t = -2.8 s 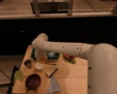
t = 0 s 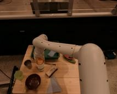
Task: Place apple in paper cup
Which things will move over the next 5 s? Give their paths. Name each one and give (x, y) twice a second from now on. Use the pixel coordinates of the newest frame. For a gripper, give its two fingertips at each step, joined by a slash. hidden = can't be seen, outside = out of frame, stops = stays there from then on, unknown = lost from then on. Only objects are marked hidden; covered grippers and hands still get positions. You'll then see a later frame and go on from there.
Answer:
red apple: (40, 61) (39, 62) (39, 63) (39, 63) (39, 63) (40, 64) stops
robot's right gripper: (38, 63)/(37, 63) (37, 64)/(37, 64) (37, 64)/(36, 65) (39, 65)/(33, 66) (43, 64)/(30, 67) (43, 64)/(30, 67) (43, 64)/(30, 67) stops

